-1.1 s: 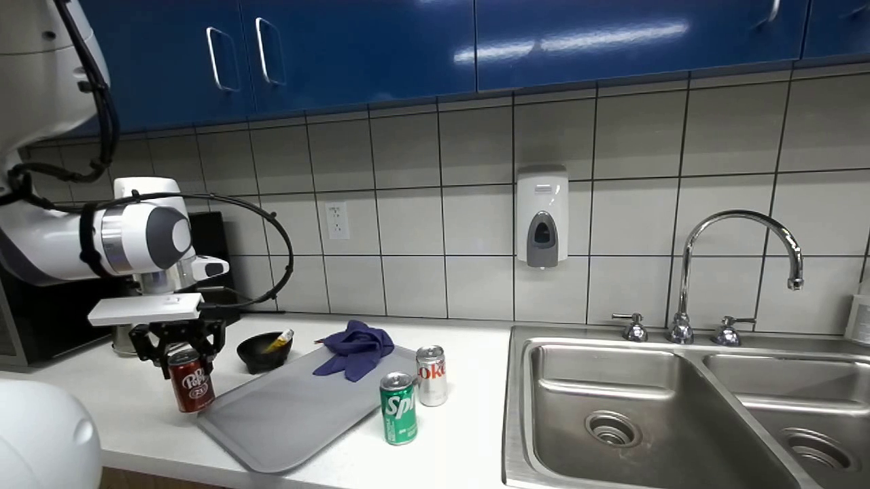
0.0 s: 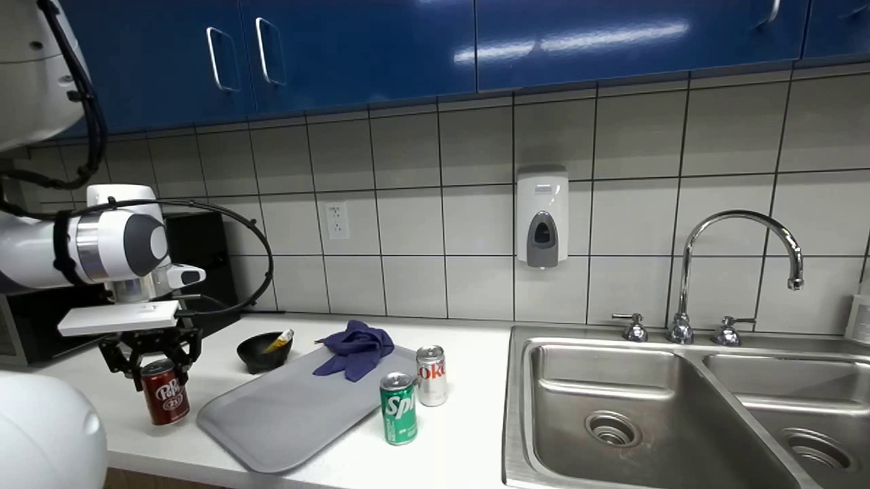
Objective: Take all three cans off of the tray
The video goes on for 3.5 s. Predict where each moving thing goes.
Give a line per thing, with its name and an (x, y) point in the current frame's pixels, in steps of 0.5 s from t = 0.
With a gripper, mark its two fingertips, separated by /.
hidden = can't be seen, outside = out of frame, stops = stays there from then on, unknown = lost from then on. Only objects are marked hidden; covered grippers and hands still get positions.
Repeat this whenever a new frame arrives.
gripper: (183, 380)/(145, 387) (182, 386)/(144, 392) (187, 382)/(138, 391) (190, 377)/(133, 386) (181, 364)/(122, 372) (177, 353)/(115, 361) (182, 347)/(118, 358) (194, 346)/(128, 359)

